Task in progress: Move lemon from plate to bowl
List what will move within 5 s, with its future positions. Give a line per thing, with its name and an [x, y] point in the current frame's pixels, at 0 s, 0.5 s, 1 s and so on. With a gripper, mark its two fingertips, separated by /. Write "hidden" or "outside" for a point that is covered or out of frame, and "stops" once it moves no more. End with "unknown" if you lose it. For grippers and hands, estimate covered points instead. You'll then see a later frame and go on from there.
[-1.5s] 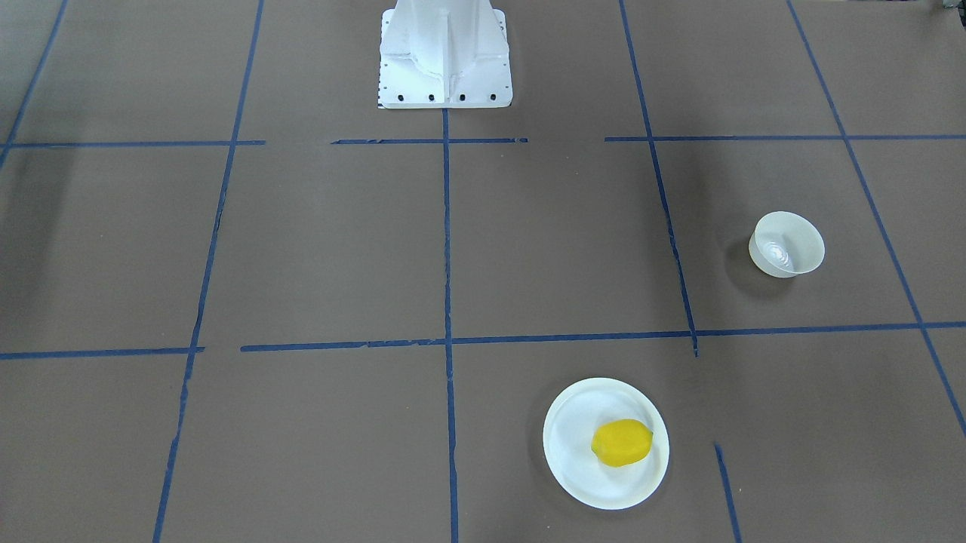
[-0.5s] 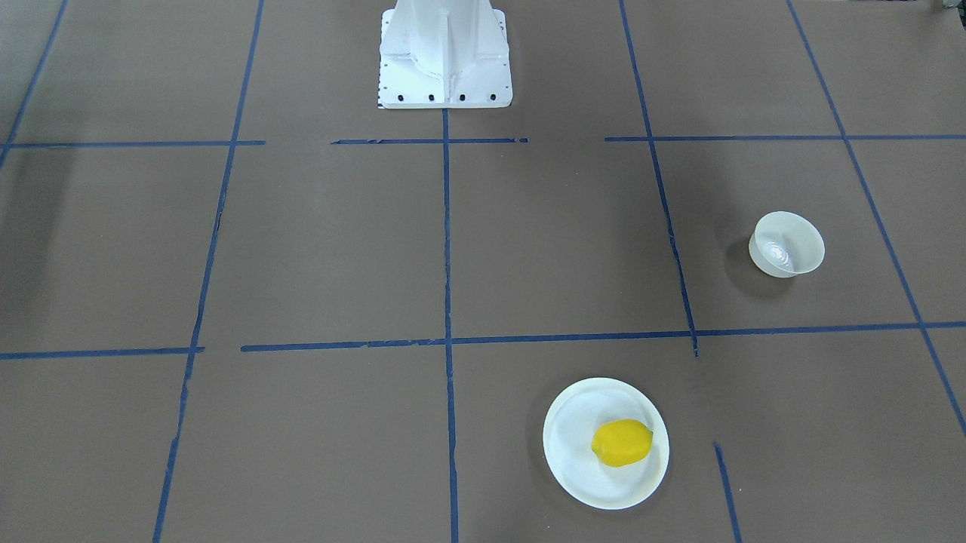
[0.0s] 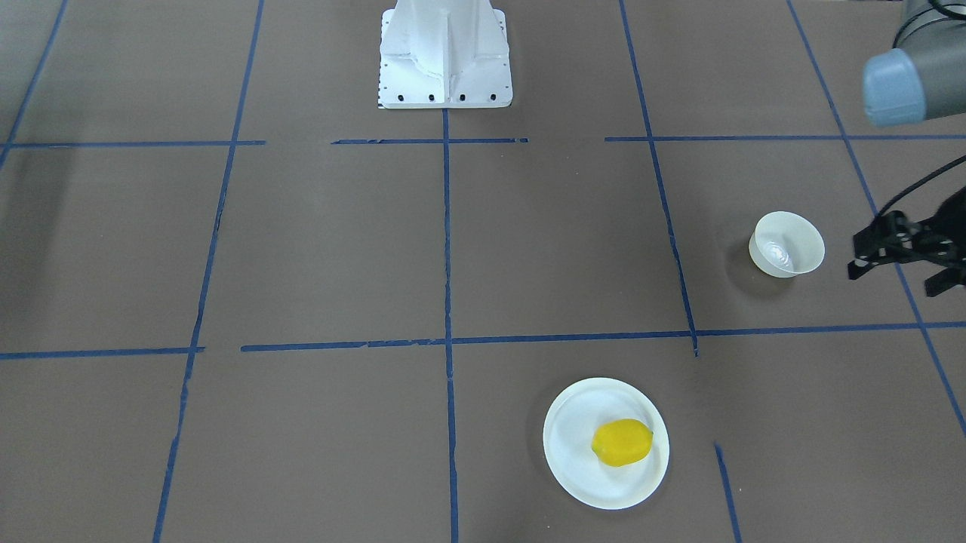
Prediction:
yellow lemon: [622, 442] [622, 442] [622, 442] [622, 442] [622, 442] [622, 442] [622, 442] [622, 442] [630, 451] [674, 448] [735, 380]
robot's left gripper: [926, 291]/[855, 274] [770, 316]/[709, 300] [710, 380]/[648, 364] [688, 424]/[629, 390] [666, 461]/[616, 413] [663, 486]/[624, 428] [650, 477]/[617, 420] [642, 475]/[611, 420] [636, 469]/[613, 431] [690, 465]/[661, 425] [819, 417]/[775, 388]

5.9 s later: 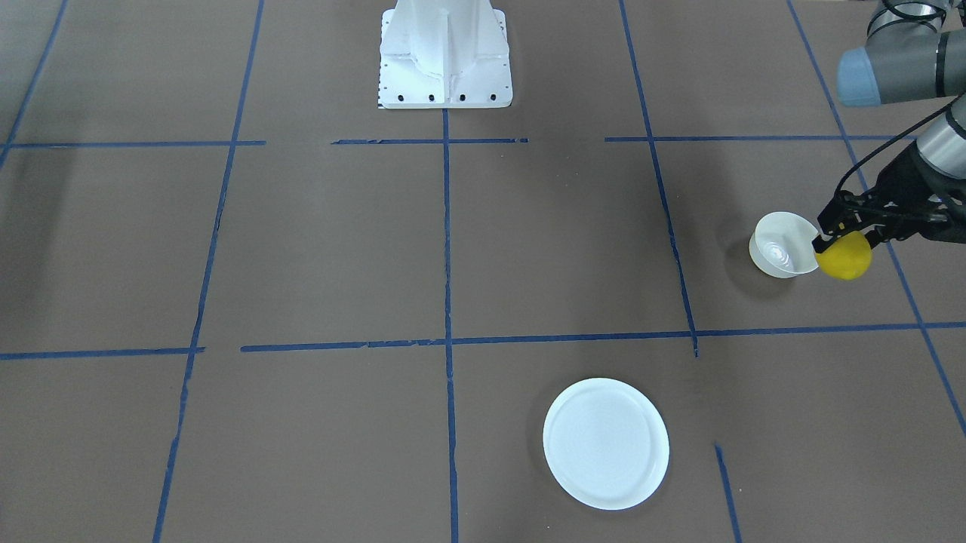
yellow lemon: [844, 255] [805, 237] [798, 240] [793, 245] [789, 248] [786, 246] stops
robot's left gripper: [851, 254]/[815, 250] [808, 235]/[775, 233] [809, 233]/[777, 232] [816, 232]/[770, 229] [841, 244]/[788, 233] outside/[907, 239] outside outside stops

